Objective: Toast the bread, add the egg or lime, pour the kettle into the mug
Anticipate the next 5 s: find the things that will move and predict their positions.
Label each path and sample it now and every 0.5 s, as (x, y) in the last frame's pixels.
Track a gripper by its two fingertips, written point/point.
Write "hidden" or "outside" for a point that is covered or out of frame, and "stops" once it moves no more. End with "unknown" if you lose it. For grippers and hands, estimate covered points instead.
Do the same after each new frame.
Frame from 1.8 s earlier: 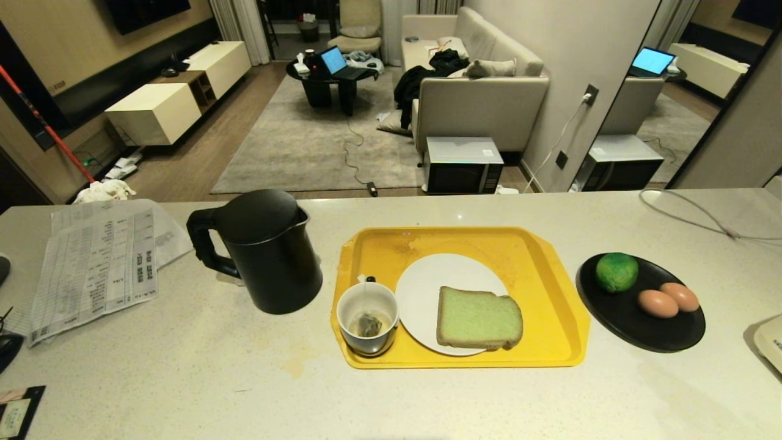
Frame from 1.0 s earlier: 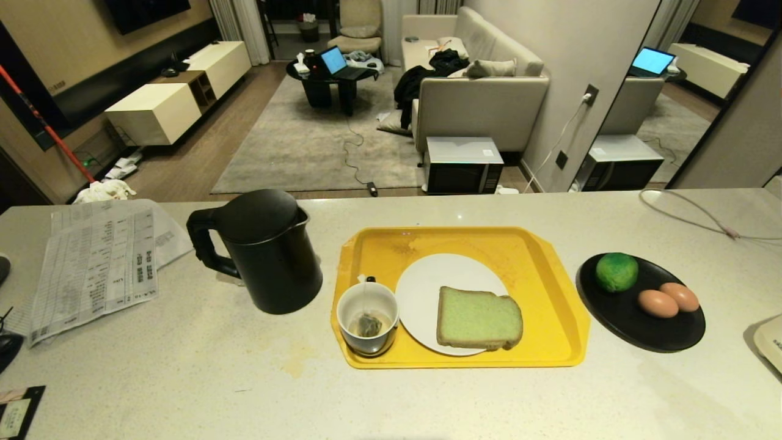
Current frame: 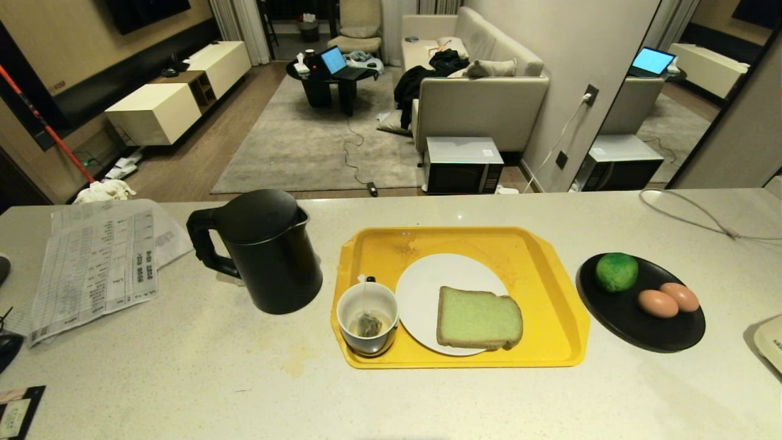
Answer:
robot's right gripper: outside outside outside outside outside outside outside outside (750, 297)/(751, 297) (653, 316)/(667, 313) (587, 312)/(620, 319)

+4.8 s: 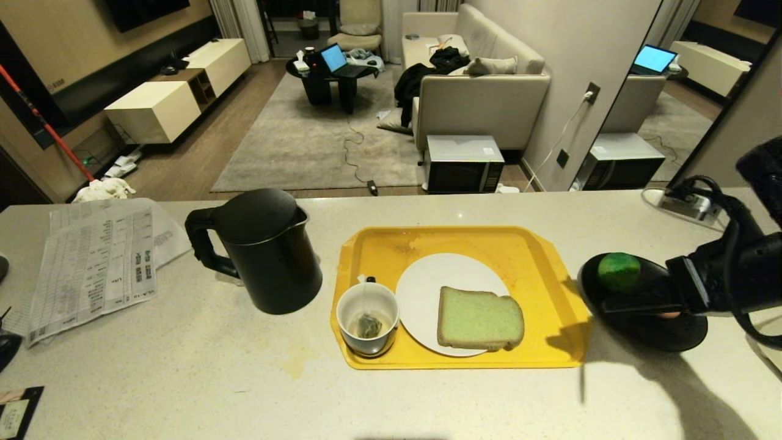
green bread slice: (479, 319) (479, 319) (479, 319) (479, 319) (479, 319) (479, 319) (480, 319) (480, 319) (493, 304) (535, 260) (611, 213)
robot's right gripper: (609, 310)/(637, 312) (560, 321)/(598, 330) (527, 328)/(569, 337) (507, 325)/(549, 334) (497, 328)/(539, 337) (489, 329)/(532, 337) (491, 330)/(527, 337) (510, 334)/(511, 334) (519, 319)/(520, 319) (562, 270)/(563, 271) (656, 233)/(657, 232)

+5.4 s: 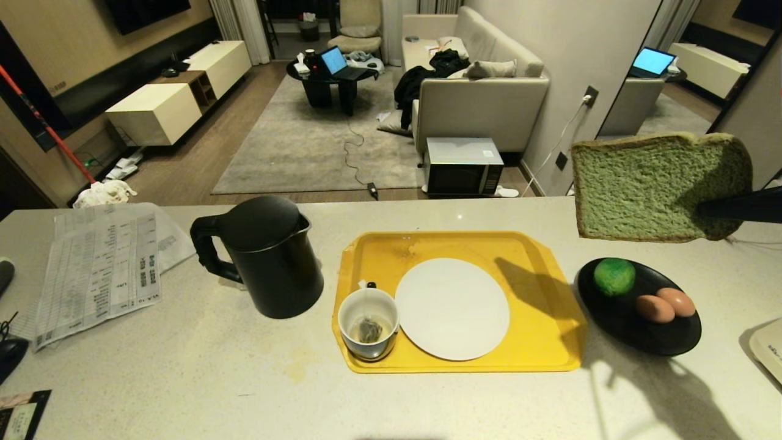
green bread slice: (661, 187) (668, 180) (674, 174) (678, 174) (677, 172) (675, 170) (678, 169) (670, 174) (647, 179) (613, 181) (578, 182)
black toaster lever: hidden hidden hidden hidden hidden hidden (701, 290) (621, 258) (610, 254) stops
robot's right gripper: (705, 211)/(706, 211) (717, 202)/(718, 202) (720, 198)/(721, 197) (721, 195)/(723, 194) (719, 196)/(720, 195) (720, 191)/(722, 191) (721, 191)/(723, 191) (716, 197)/(717, 196) (698, 196)/(700, 195) (639, 172)/(640, 171) (611, 189)/(612, 189)

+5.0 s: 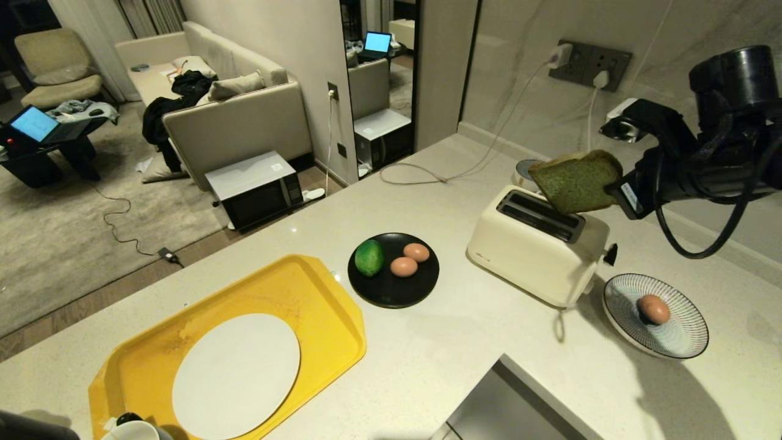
green bread slice: (578, 182) (572, 196) (562, 199) (555, 206) (555, 209) (554, 209) (555, 210) (555, 210) (555, 209) stops
robot's right gripper: (611, 189)/(612, 189) (603, 203)/(604, 203) (592, 204)/(593, 204) (586, 212)/(587, 211) (573, 222)/(599, 202) (567, 217)/(604, 190) (587, 211)/(629, 184) (633, 223)/(638, 219) (623, 232)/(624, 231) (606, 224)/(607, 224) (599, 215)/(600, 214)

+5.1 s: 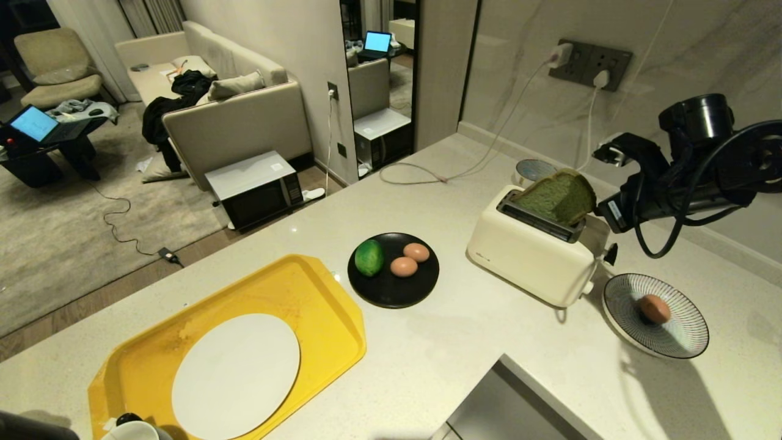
green bread slice: (553, 202) (552, 201) (554, 207) (556, 207) (556, 207) (554, 209) (543, 215) (535, 220) stops
black toaster lever: (610, 254) (610, 254) (610, 254) (610, 254) (610, 255) (609, 258) (602, 265) (597, 271) stops
robot's right gripper: (598, 213)/(599, 212) (595, 213)/(595, 213) (601, 223)/(601, 223) (627, 240)/(628, 240) (626, 249)/(627, 249) (615, 254)/(616, 254) (606, 262)/(606, 262) (601, 268)/(602, 268) stops

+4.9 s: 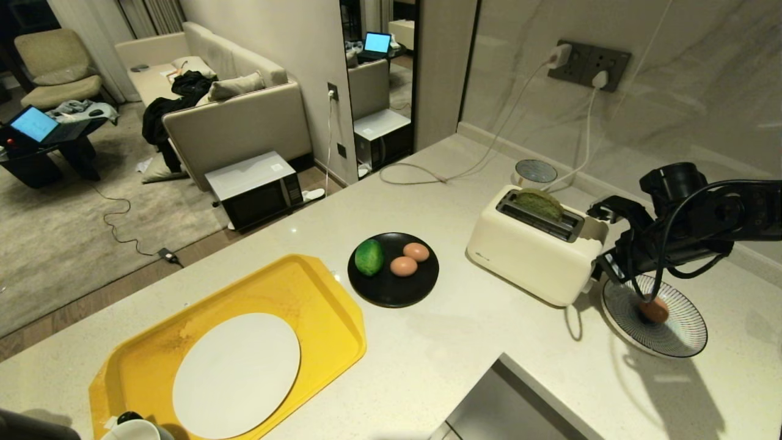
black toaster lever: (596, 271) (596, 271) (596, 271) (596, 271) (596, 271) (597, 271) (599, 271) (601, 269) (602, 268) (606, 263) (609, 258)

